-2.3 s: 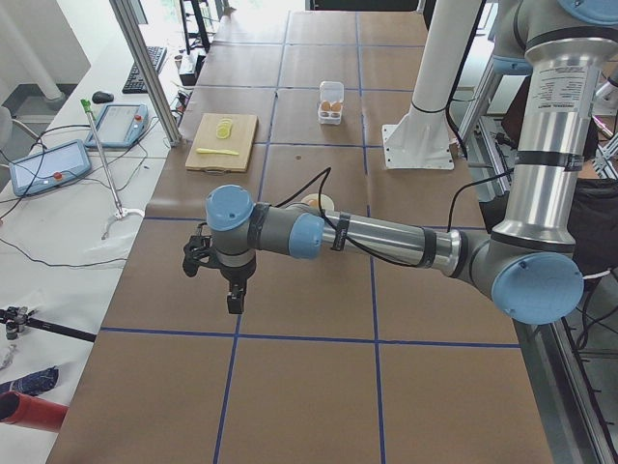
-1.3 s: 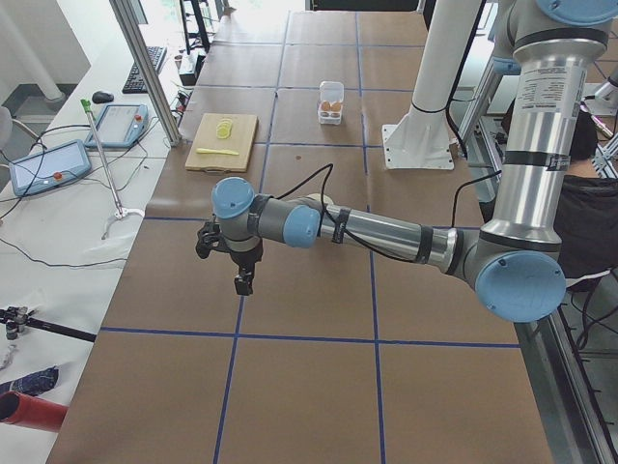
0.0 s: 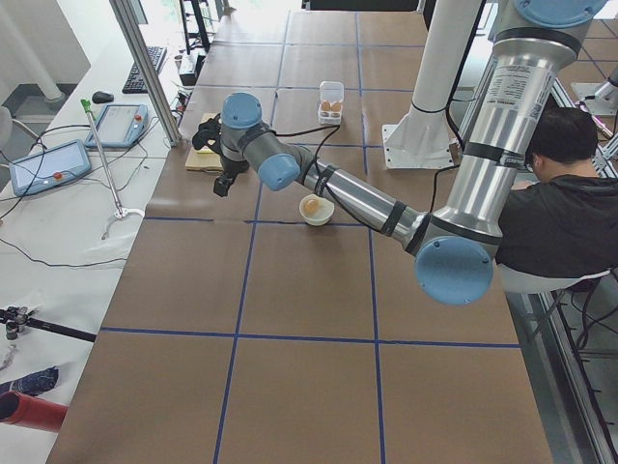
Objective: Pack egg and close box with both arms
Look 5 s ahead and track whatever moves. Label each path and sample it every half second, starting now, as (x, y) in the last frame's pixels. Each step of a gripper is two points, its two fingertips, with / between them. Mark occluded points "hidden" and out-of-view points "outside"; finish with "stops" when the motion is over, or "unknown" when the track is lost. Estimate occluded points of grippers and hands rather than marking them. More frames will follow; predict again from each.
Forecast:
robot's left gripper: (224, 194)/(242, 172) (233, 185)/(252, 164) (267, 183)/(277, 161) (304, 199)/(302, 182) (312, 206)/(309, 193) (313, 208)/(310, 195) (316, 211)/(313, 198) (317, 214)/(314, 201) stops

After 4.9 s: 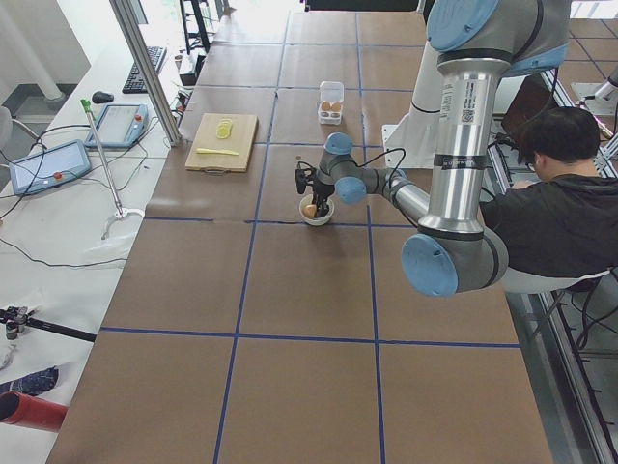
brown egg: (310, 210) (309, 210) (308, 210) (308, 207) (303, 191) (300, 173) (302, 141) (304, 109) (316, 103) (324, 106) (329, 108)
robot's left gripper: (317, 217)/(314, 205) (313, 218)/(311, 205) (312, 217)/(311, 204) (312, 215)/(310, 205) (310, 205)/(310, 194) (300, 182)/(304, 172) (291, 137)/(299, 129) (297, 108)/(307, 102) (315, 110)/(324, 104) (320, 108)/(328, 103) (322, 107)/(330, 102)

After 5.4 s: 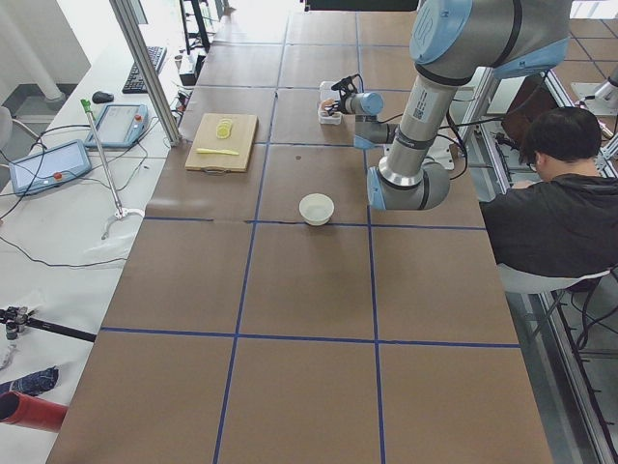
robot's left gripper: (327, 108)/(336, 103) (327, 108)/(343, 98) (328, 101)/(346, 91) (307, 105)/(325, 95) (274, 124)/(291, 112) (235, 160)/(256, 149) (210, 273)/(227, 252) (244, 321)/(251, 291) (251, 316)/(263, 285) (256, 333)/(269, 299) (256, 336)/(268, 301)
robot's right gripper: (307, 13)/(303, 4) (307, 13)/(303, 4) (307, 13)/(303, 4) (307, 13)/(303, 4) (307, 13)/(303, 5) (307, 13)/(303, 5) (307, 13)/(303, 5) (307, 13)/(303, 4) (304, 12)/(301, 5) (306, 26)/(305, 24) (313, 55)/(313, 55)

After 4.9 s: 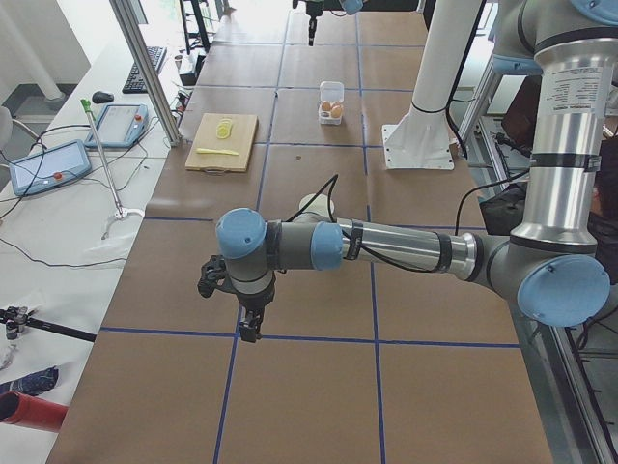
robot's right gripper: (311, 46)/(311, 46) (319, 76)/(319, 76) (325, 90)/(325, 90) (325, 91)/(325, 91) (317, 82)/(317, 79) (306, 59)/(305, 50) (307, 26)/(303, 15) (320, 18)/(317, 8) stops

